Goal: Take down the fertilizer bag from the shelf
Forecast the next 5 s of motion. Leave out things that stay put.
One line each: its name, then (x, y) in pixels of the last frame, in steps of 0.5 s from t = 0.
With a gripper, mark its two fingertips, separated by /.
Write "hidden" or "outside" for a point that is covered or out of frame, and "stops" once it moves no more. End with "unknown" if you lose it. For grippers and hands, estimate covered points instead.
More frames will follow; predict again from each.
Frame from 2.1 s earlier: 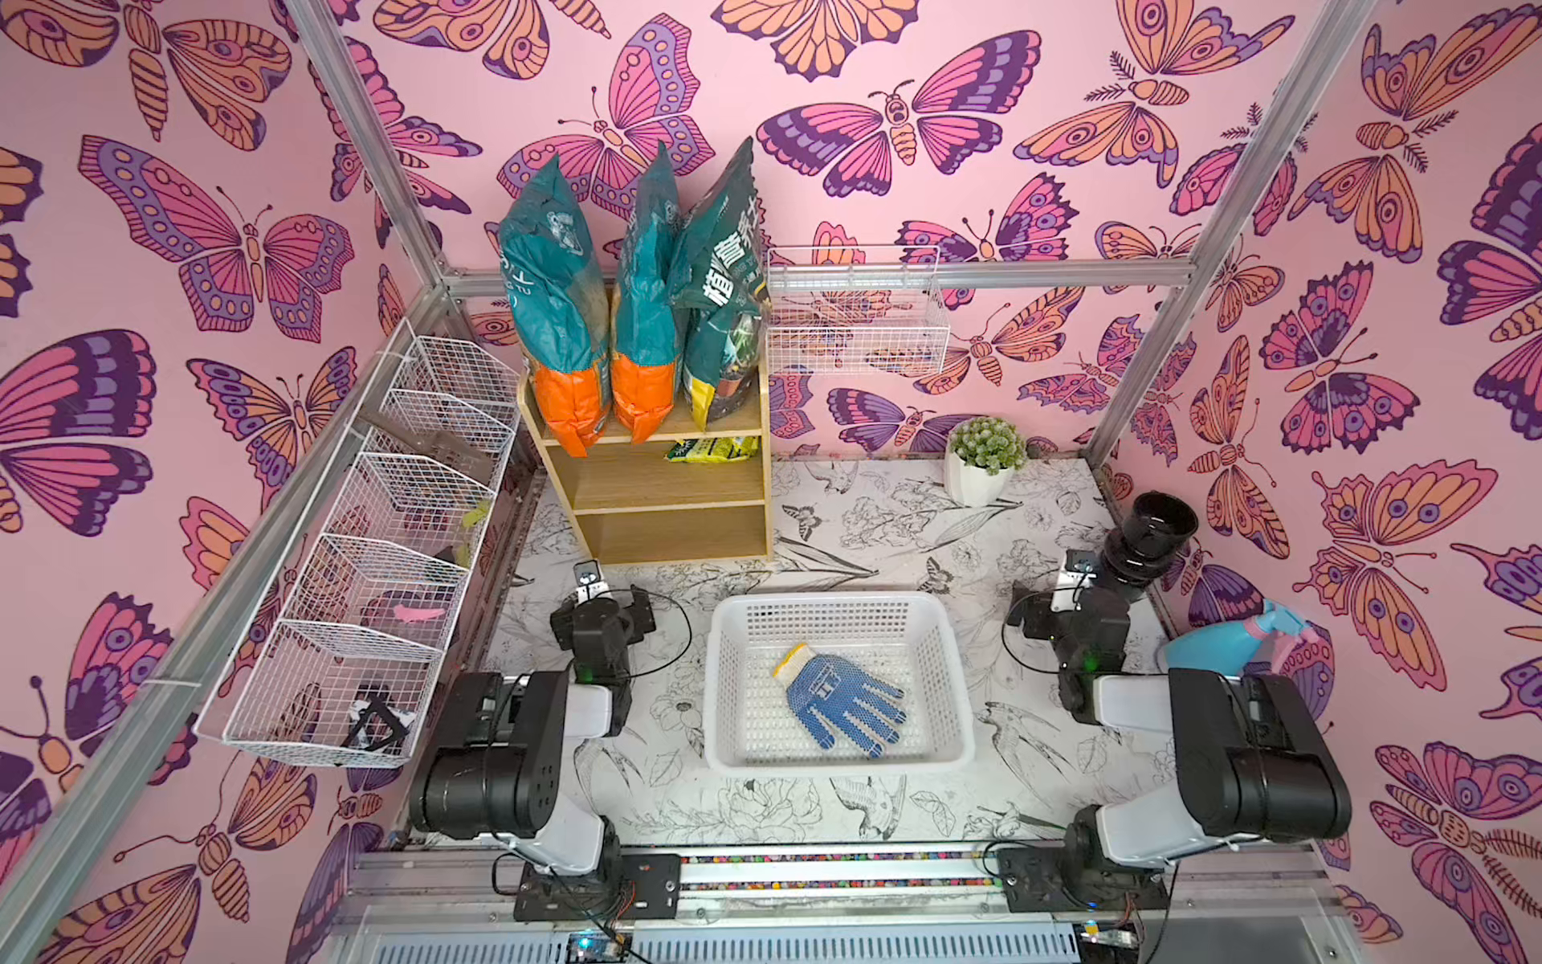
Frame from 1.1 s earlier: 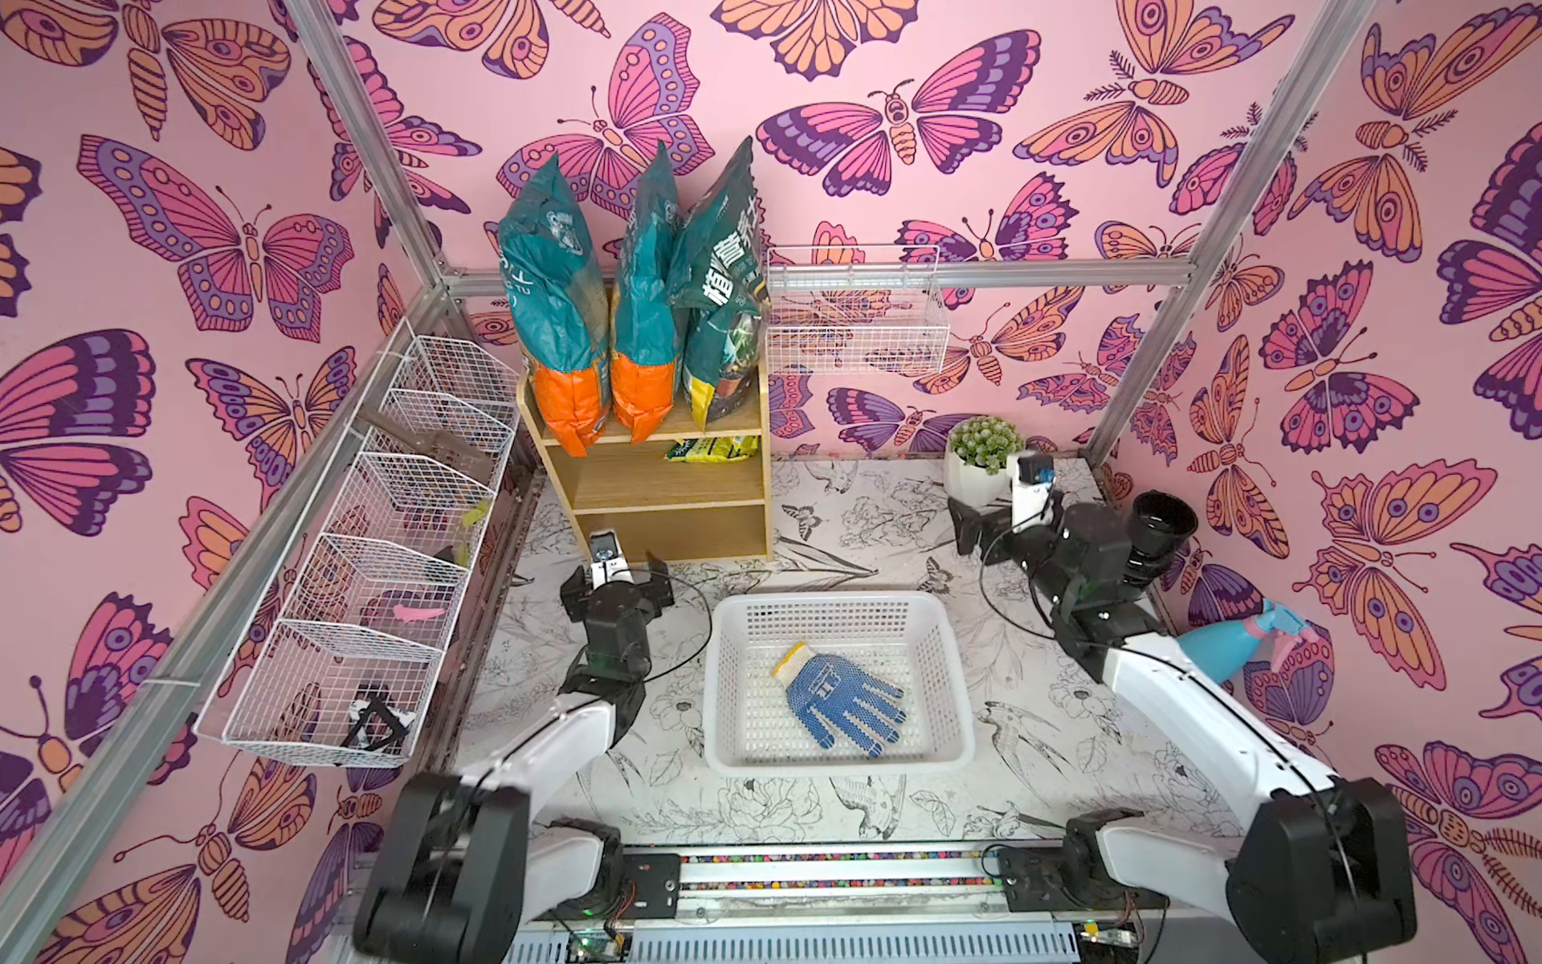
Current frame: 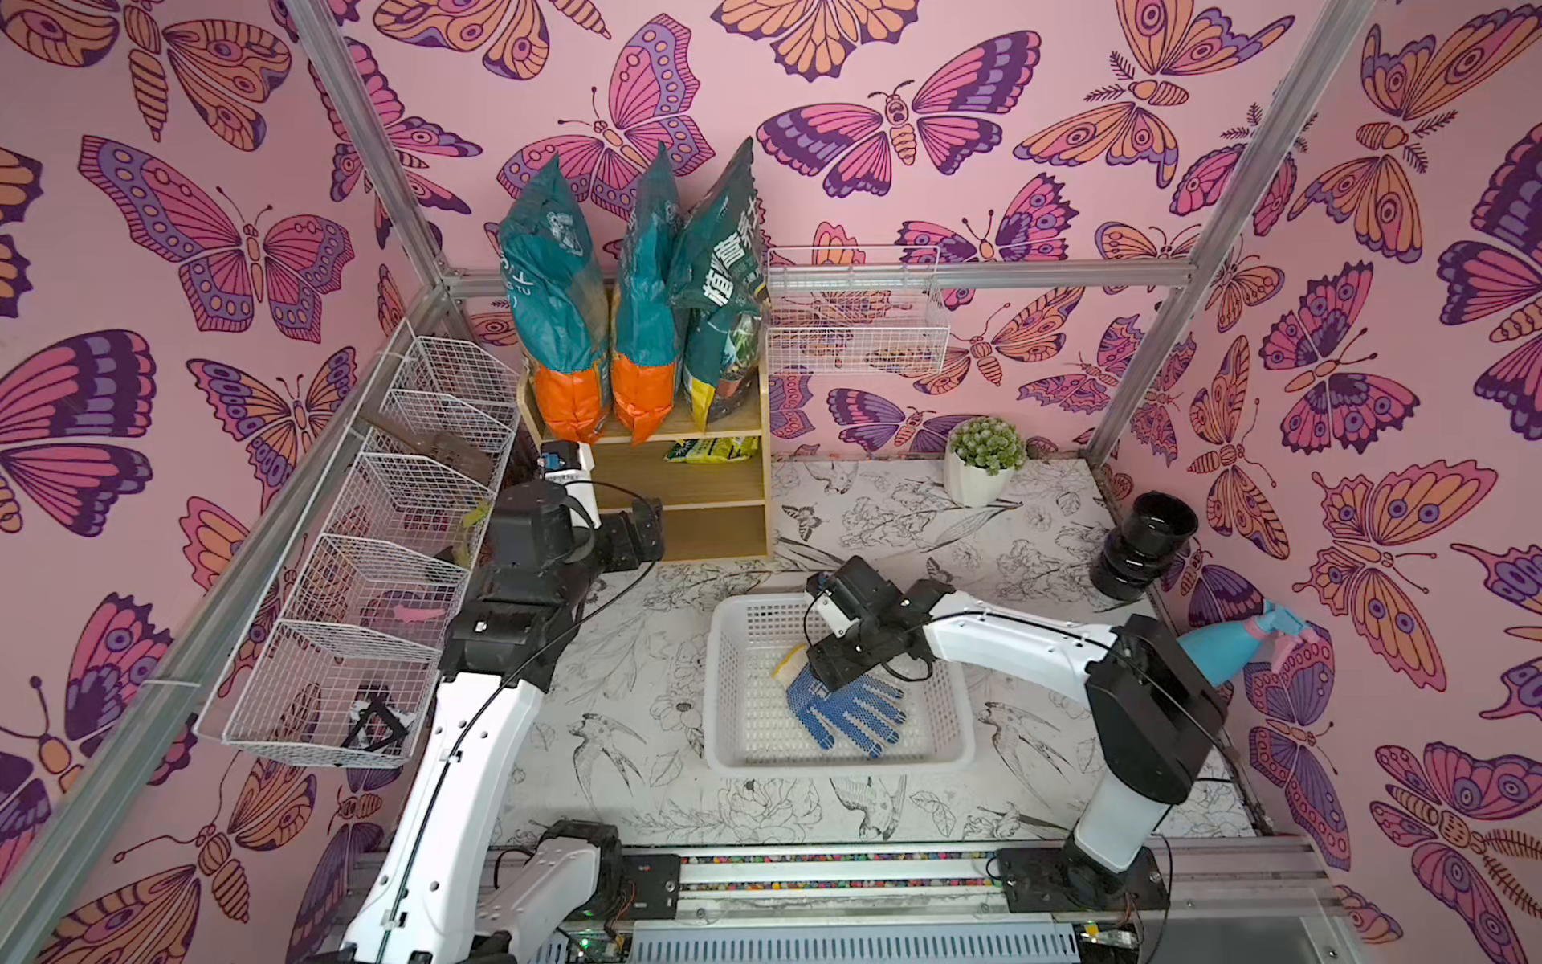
blue work glove: (841, 699) (841, 684) (922, 622) (1133, 594) (1146, 659) stops
teal and orange fertilizer bag: (557, 306) (557, 306) (557, 306) (557, 306) (557, 306) (557, 306) (557, 306) (552, 308) (520, 334) (525, 422) (684, 521)
robot's left gripper: (590, 513)/(660, 504) (589, 516)/(659, 509) (582, 516)/(654, 510) (579, 519)/(651, 512) (533, 515)/(609, 498) (505, 451)/(586, 434) (515, 335)/(596, 326) (554, 316)/(558, 316) (510, 354)/(520, 351) (515, 447)/(527, 444) (670, 564)/(680, 564)
robot's right gripper: (813, 671)/(851, 647) (825, 671)/(825, 671) (914, 587)/(914, 587) (1190, 607)/(1191, 608) (1167, 634)/(1187, 658) (1069, 508)/(1132, 545) (962, 531)/(1026, 541) (939, 537)/(1002, 540) (931, 540)/(993, 541) (973, 542)/(1037, 547) (1014, 595)/(1078, 604)

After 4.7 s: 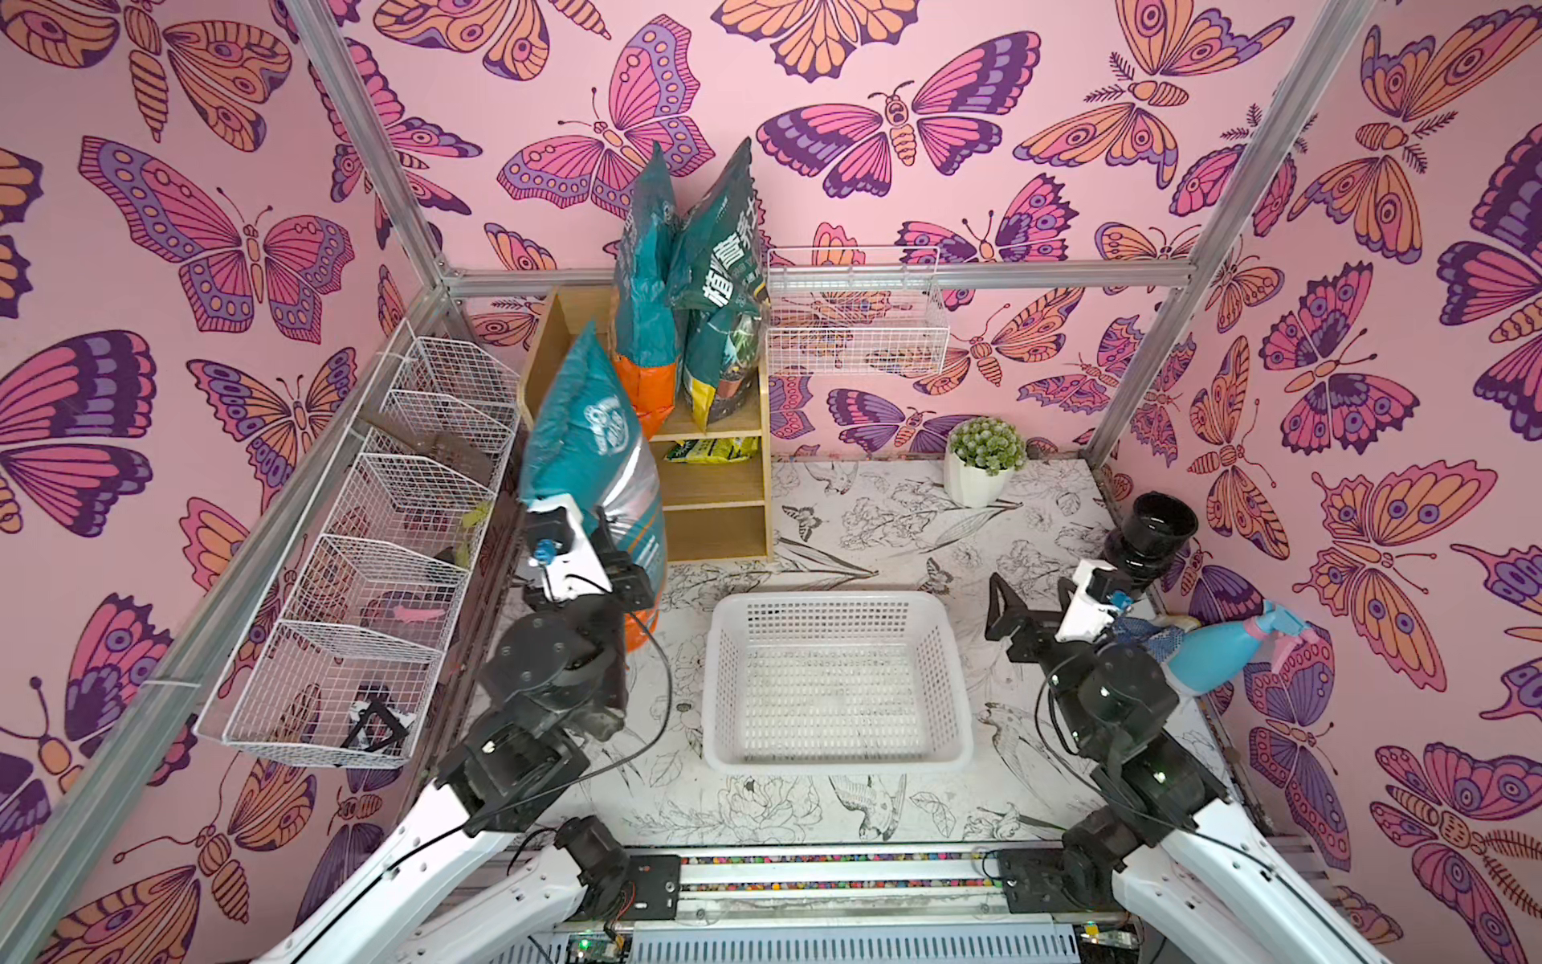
teal and orange fertilizer bag: (595, 487) (762, 550) (850, 581) (889, 607) (918, 641) (940, 660) (954, 672) stops
white plastic basket: (838, 680) (838, 680) (838, 680) (836, 680) (846, 689) (861, 701) stops
robot's left gripper: (590, 511)/(601, 509) (750, 578)/(760, 578) (849, 612)/(858, 612) (889, 631)/(898, 631) (923, 660)/(932, 660) (951, 689)/(988, 691) (962, 693)/(1047, 721) (977, 673)/(987, 677) (610, 465)/(702, 441) (590, 378)/(671, 369) (602, 330)/(678, 333)
robot's right gripper: (995, 574)/(1058, 579) (1001, 599)/(1065, 608) (1037, 594)/(1102, 616) (1040, 601)/(1105, 624) (1044, 603)/(1108, 628) (1064, 610)/(1126, 640) (1059, 612)/(1122, 642) (1068, 614)/(1129, 644) stops

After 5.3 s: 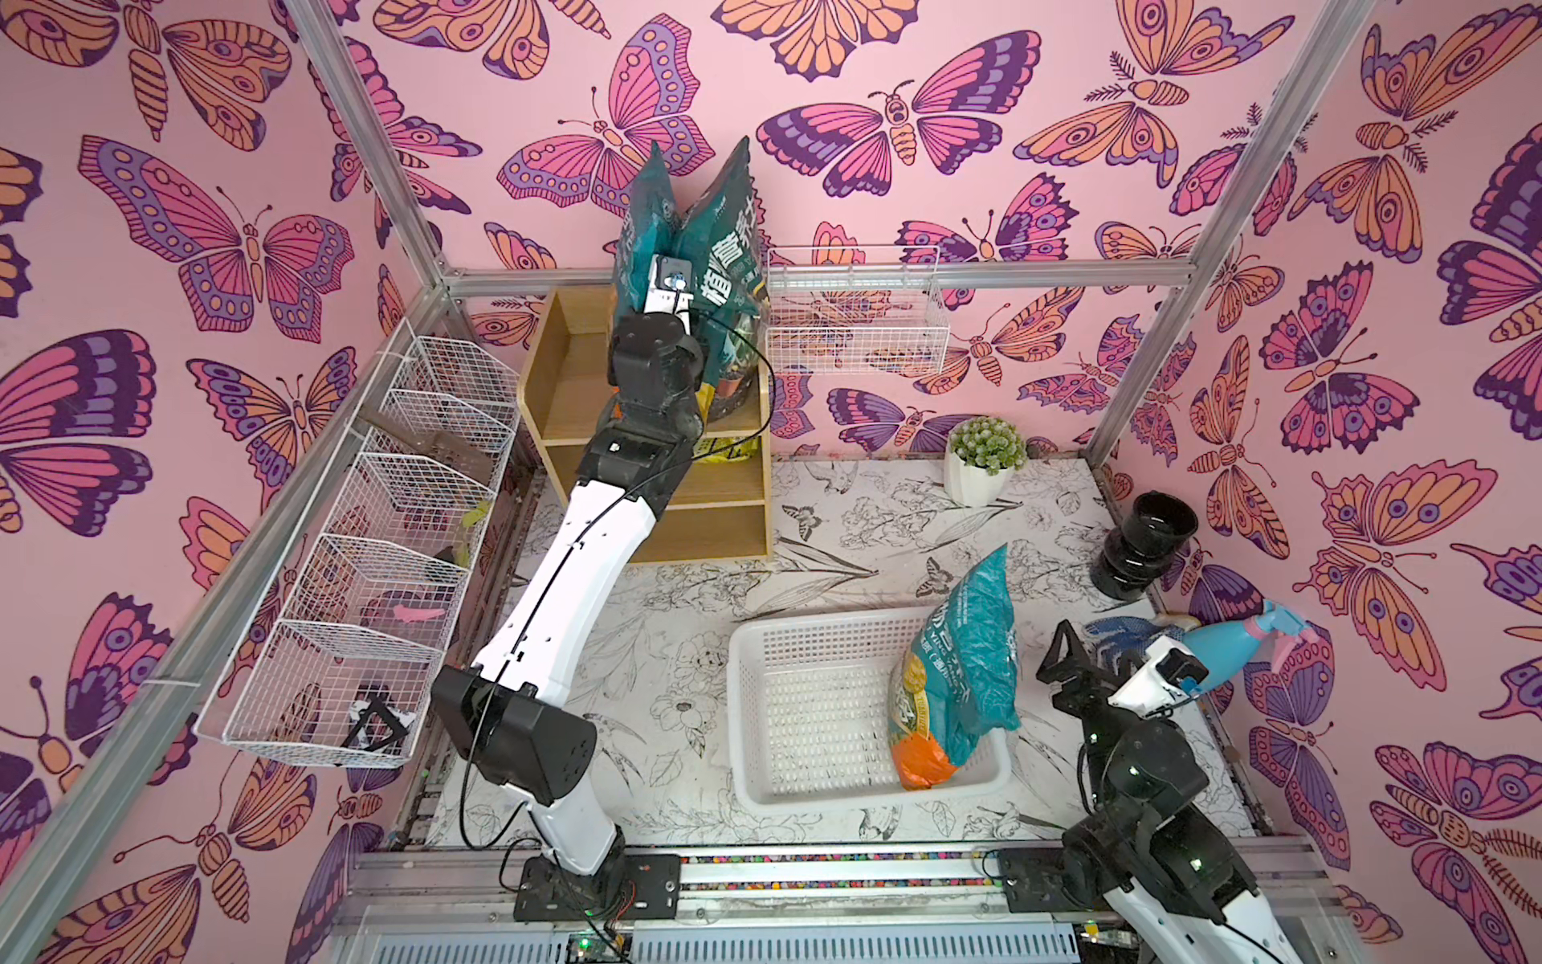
teal and orange fertilizer bag: (957, 675) (957, 675) (957, 675) (957, 675) (957, 675) (957, 675) (974, 672) (993, 664) stops
teal and orange fertilizer bag: (648, 296) (610, 306) (578, 380) (669, 480) (769, 555) (836, 596) (885, 641) (908, 668) stops
robot's left gripper: (635, 312)/(668, 317) (625, 320)/(628, 320) (566, 412)/(570, 412) (653, 495)/(657, 495) (752, 563)/(756, 563) (831, 616)/(834, 617) (886, 670)/(890, 671) (926, 697)/(929, 698) (954, 739)/(958, 739) (902, 727)/(974, 751) (821, 711)/(822, 711)

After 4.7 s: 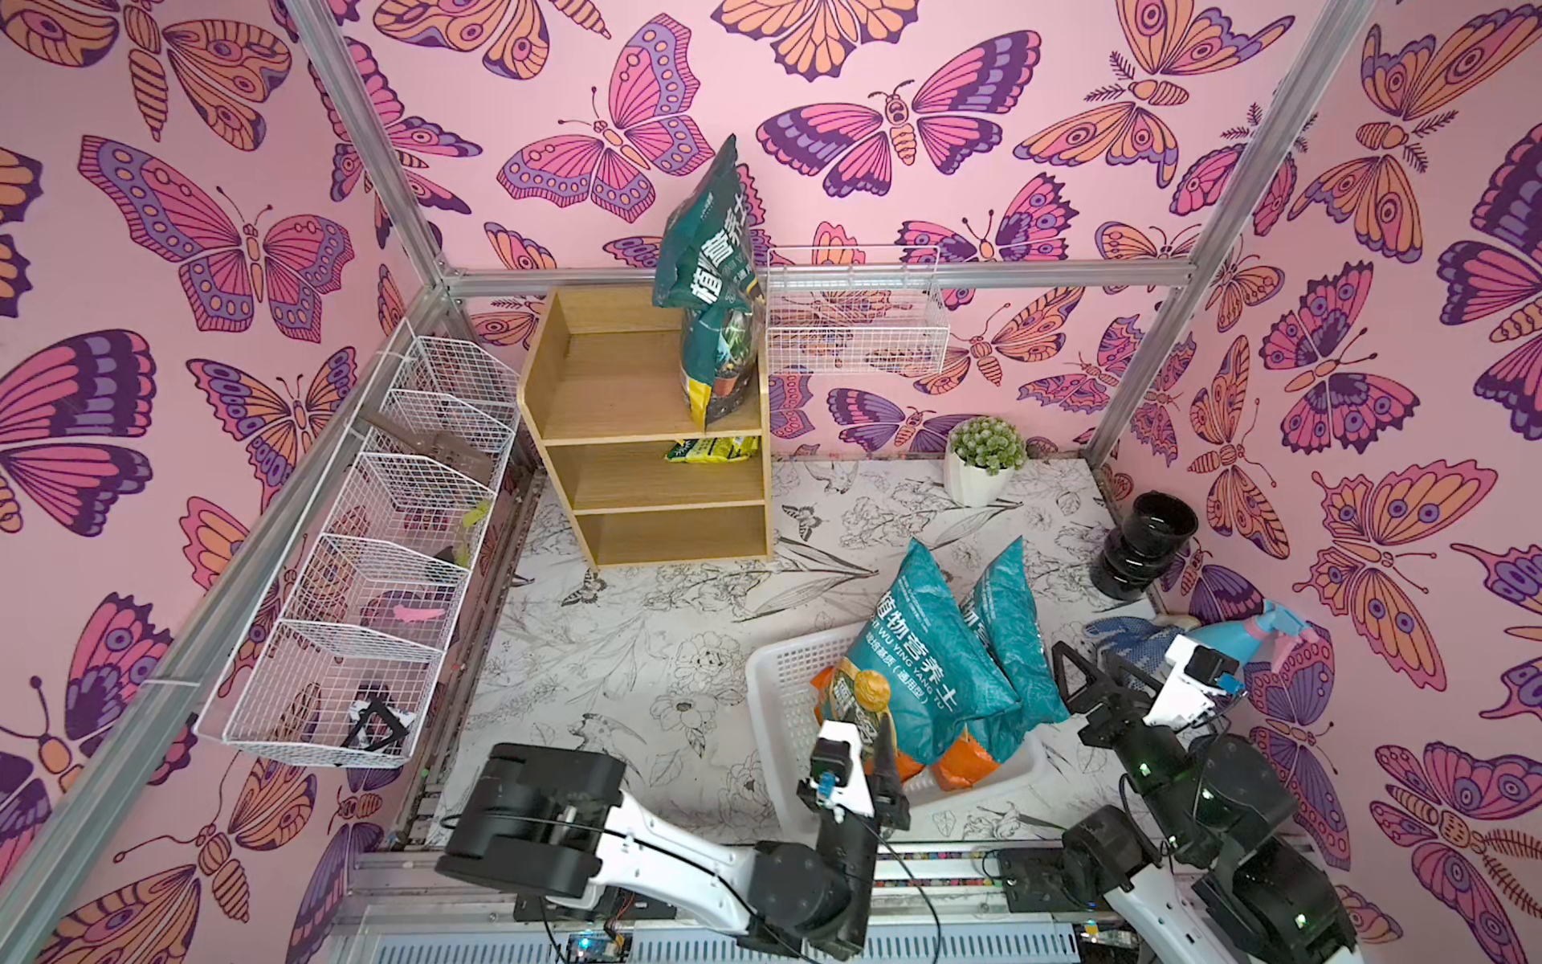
teal and orange fertilizer bag: (998, 665) (998, 665) (997, 665) (989, 664) (958, 661) stops
teal and orange fertilizer bag: (906, 680) (906, 680) (906, 680) (901, 676) (879, 657) stops
dark green and yellow fertilizer bag: (713, 280) (713, 280) (713, 280) (713, 280) (713, 280) (713, 280) (713, 280) (713, 280) (717, 278) (701, 293) (672, 492)
white plastic basket: (891, 723) (891, 723) (891, 723) (884, 718) (860, 694) stops
robot's left gripper: (856, 712)/(887, 717) (795, 690)/(796, 690) (802, 673)/(803, 673) (787, 654)/(788, 654) (759, 628)/(760, 628) (755, 610)/(758, 609) (680, 490)/(760, 478) (686, 361)/(774, 360) (665, 286)/(726, 284) (672, 287)/(673, 287) (643, 304)/(644, 304)

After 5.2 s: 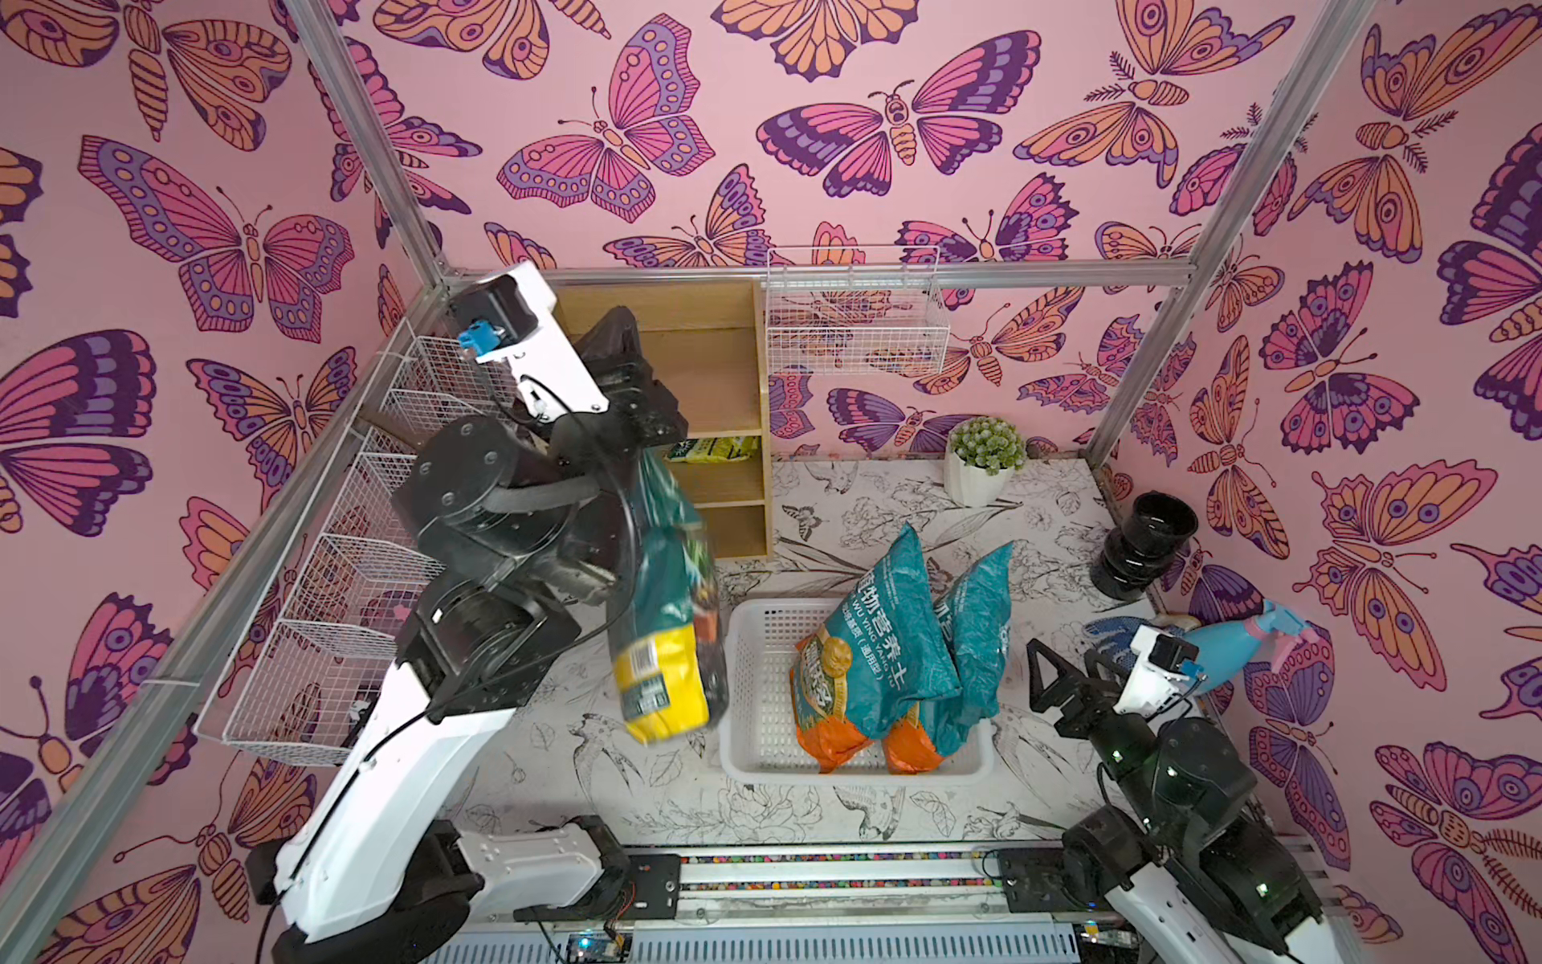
dark green and yellow fertilizer bag: (660, 590) (672, 783) (672, 783) (672, 783) (672, 783) (670, 770) (663, 706) (681, 621) (745, 607) (787, 616) (801, 622)
robot's left gripper: (631, 315)/(633, 314) (659, 443)/(698, 438) (586, 612)/(616, 583) (588, 704)/(643, 645) (608, 721)/(665, 671) (626, 690)/(627, 689) (619, 627)/(620, 626) (711, 580)/(713, 580) (731, 530)/(732, 530) (787, 578)/(788, 578) (824, 580)/(825, 581)

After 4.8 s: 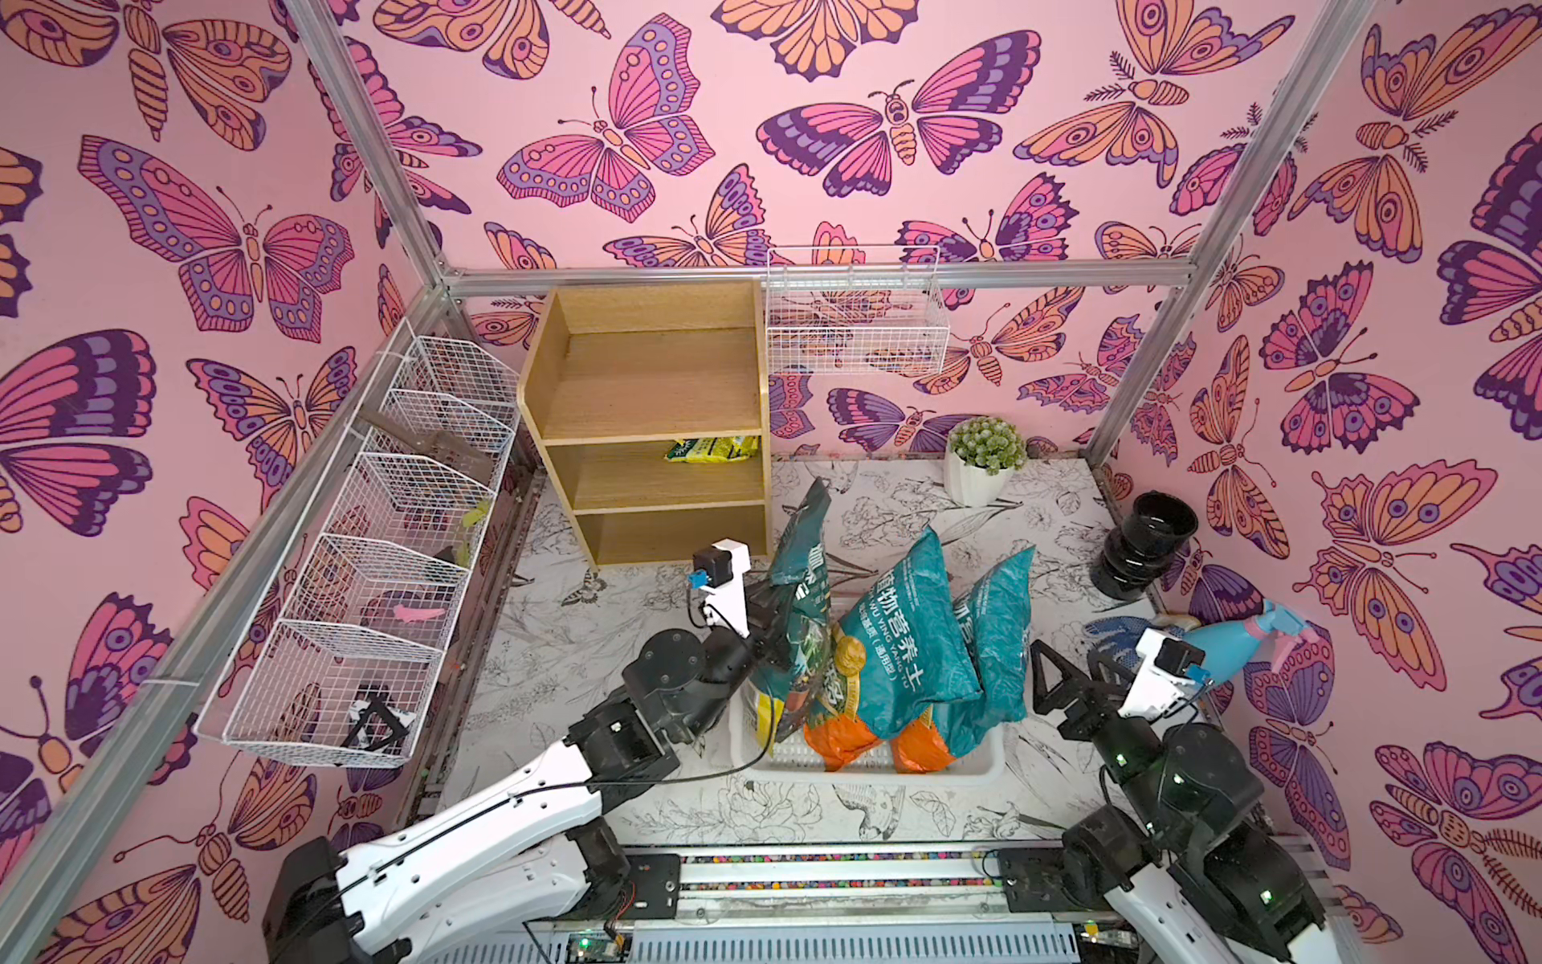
dark green and yellow fertilizer bag: (793, 617) (816, 632) (817, 651) (800, 649) (810, 643) (826, 643) stops
robot's left gripper: (796, 573)/(797, 574) (850, 634)/(852, 635) (838, 694)/(839, 695) (788, 675)/(790, 676) (829, 671)/(832, 672) (862, 666)/(901, 683) (818, 631)/(883, 679) (675, 576)/(735, 553) (725, 519)/(746, 491) (733, 469)/(744, 440) (736, 486)/(744, 455)

